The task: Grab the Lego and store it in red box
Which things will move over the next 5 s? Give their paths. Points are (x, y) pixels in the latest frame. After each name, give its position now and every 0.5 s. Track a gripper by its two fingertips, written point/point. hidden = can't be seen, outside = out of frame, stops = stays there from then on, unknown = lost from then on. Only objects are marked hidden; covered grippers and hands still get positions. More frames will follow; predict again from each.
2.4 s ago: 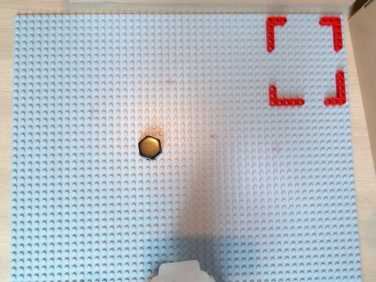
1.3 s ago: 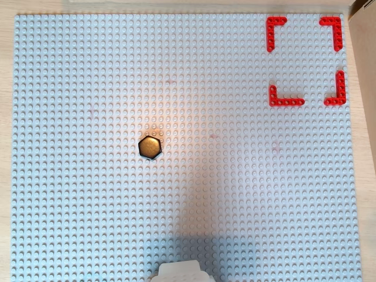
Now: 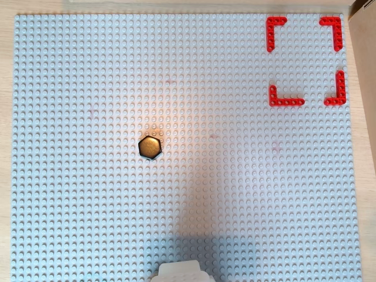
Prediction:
white robot gripper: outside outside outside (96, 239)/(110, 238) (104, 194)/(117, 191) (112, 148)/(123, 143) (131, 145)/(148, 140) (147, 151)/(170, 145) (136, 151)/(167, 143) stops

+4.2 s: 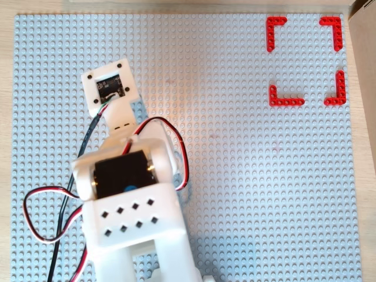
white robot gripper: (132, 152)/(166, 143) (134, 151)/(167, 143) (136, 150)/(166, 144) (136, 145)/(159, 140) (140, 124)/(166, 119) (223, 96)/(249, 98) (305, 68)/(332, 76) (305, 72)/(330, 82) (306, 75)/(329, 86) (306, 77)/(329, 88) (305, 78)/(328, 89)

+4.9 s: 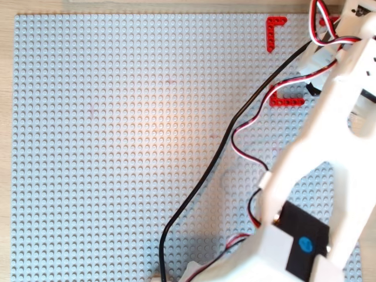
black hexagonal Lego piece: (318, 85) (311, 80) (303, 75) (296, 70) hidden hidden hidden hidden hidden (296, 70) (296, 70)
white robot gripper: (307, 79)/(329, 90) (298, 74)/(324, 85) (290, 69)/(318, 80) (282, 63)/(313, 75) (263, 73)/(287, 81) (244, 83)/(262, 87) (229, 90)/(242, 92) outside outside outside outside

